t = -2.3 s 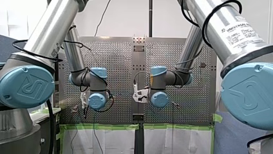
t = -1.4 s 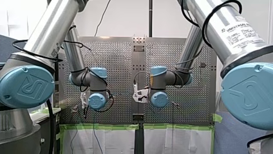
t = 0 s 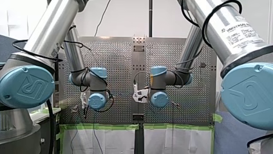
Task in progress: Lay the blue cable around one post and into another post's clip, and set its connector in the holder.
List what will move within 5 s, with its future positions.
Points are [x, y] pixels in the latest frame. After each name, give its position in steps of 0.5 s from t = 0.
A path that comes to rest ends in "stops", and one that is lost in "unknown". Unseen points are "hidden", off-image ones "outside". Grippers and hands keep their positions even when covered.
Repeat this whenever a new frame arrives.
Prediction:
blue cable: [109, 102] [109, 102] [109, 102] [109, 102] [109, 103] [109, 106] [108, 108] [109, 110] [112, 106] [110, 98] [107, 90]
robot's left gripper: [107, 94] [107, 94] [107, 94] [107, 94] [108, 95] [108, 100] [108, 100] [108, 100] [112, 90] [112, 80] [109, 70]
robot's right gripper: [148, 91] [148, 91] [148, 91] [148, 91] [148, 91] [148, 91] [145, 98] [146, 110] [148, 102] [146, 90] [143, 71]

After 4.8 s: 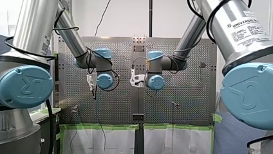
blue cable: [108, 93] [104, 85] [99, 80] [94, 77] [90, 75] [87, 72] [85, 69] [84, 66] [84, 67] stops
robot's left gripper: [111, 74] [105, 66] [98, 60] [93, 60] [88, 51] [79, 43] [70, 39] [72, 38] [73, 40] [74, 42] [73, 45]
robot's right gripper: [144, 78] [141, 59] [136, 44] [131, 42] [127, 43] [126, 42] [124, 37] [124, 36] [124, 39] [125, 38] [126, 43]

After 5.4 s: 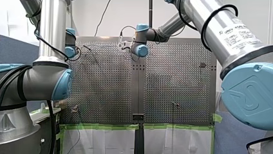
blue cable: [85, 70] [86, 71] [87, 72] [88, 72] [92, 73] [97, 73] [101, 74] [106, 76] [112, 78] [118, 81] [123, 83]
robot's left gripper: [75, 51] [76, 53] [80, 57] [81, 61] [84, 66] stops
robot's right gripper: [127, 45] [128, 53] [129, 63] [135, 70] [143, 75] [154, 81] [165, 87] [175, 100] [187, 117] [196, 129] [202, 130]

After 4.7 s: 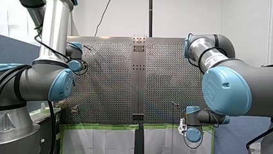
blue cable: [120, 82] [125, 83] [128, 85] [128, 86] [128, 86] [128, 86] [127, 86] [126, 85] [125, 85] stops
robot's right gripper: [198, 130] [206, 134] [208, 138] [204, 143] [203, 137] [203, 132] [200, 116] [199, 103] [195, 93] [196, 94] [196, 96]

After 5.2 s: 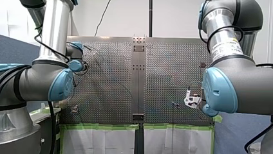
robot's left gripper: [84, 67] [84, 68] [83, 71] [83, 75] [82, 77] [81, 85] [78, 85] [72, 87] [71, 76] [67, 61] [65, 44]

